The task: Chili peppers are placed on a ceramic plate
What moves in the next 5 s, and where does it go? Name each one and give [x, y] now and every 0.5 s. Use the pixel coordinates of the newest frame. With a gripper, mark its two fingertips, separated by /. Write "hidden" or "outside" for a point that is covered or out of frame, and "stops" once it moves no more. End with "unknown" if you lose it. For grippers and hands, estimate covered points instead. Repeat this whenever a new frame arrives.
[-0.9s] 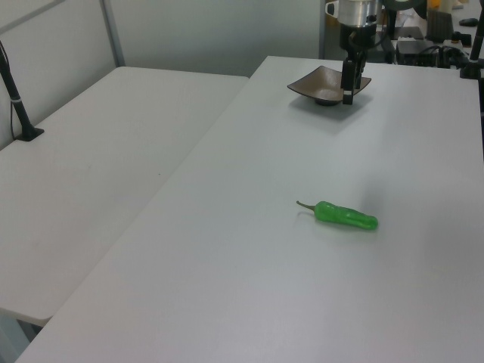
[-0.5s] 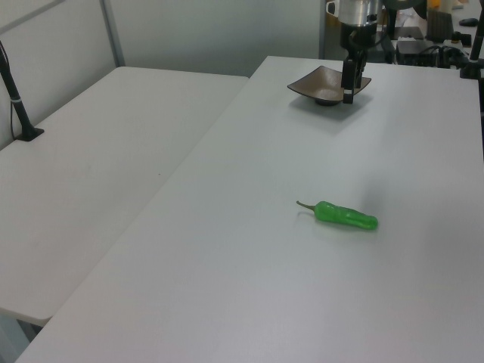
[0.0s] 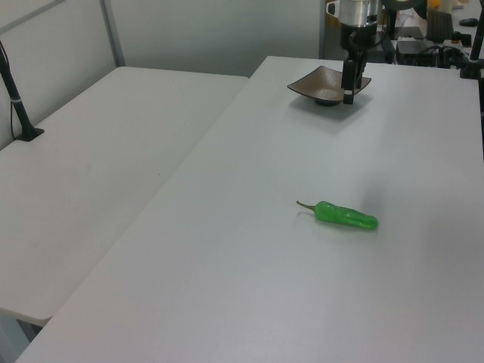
green chili pepper: [342, 216] [342, 216] [342, 216] [342, 216] [342, 216] [342, 215] [338, 211] [329, 185] [322, 146] [321, 117] [323, 104]
gripper: [356, 90]/[349, 104] [349, 101]/[338, 116] [348, 136]/[340, 153] [338, 180]/[332, 200] [339, 200]/[335, 220] [340, 211]/[336, 227] [337, 215]/[335, 223] [323, 190]/[322, 198] [319, 146]/[317, 153] [319, 117]/[317, 123] [322, 106]/[320, 112]

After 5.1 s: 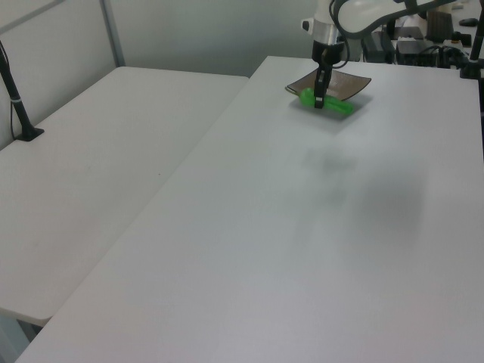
green chili pepper: [323, 101] [317, 84] [313, 71] [311, 59] [314, 63] [321, 86] stops
gripper: [321, 102]/[319, 108] [316, 85]/[313, 90] [313, 71]/[309, 77] [309, 57]/[305, 63] [309, 48]/[305, 58] [310, 44]/[301, 63] [317, 46]/[309, 63] [332, 62]/[324, 76] [340, 74]/[329, 86] [351, 82]/[342, 96] [363, 93]/[356, 110]

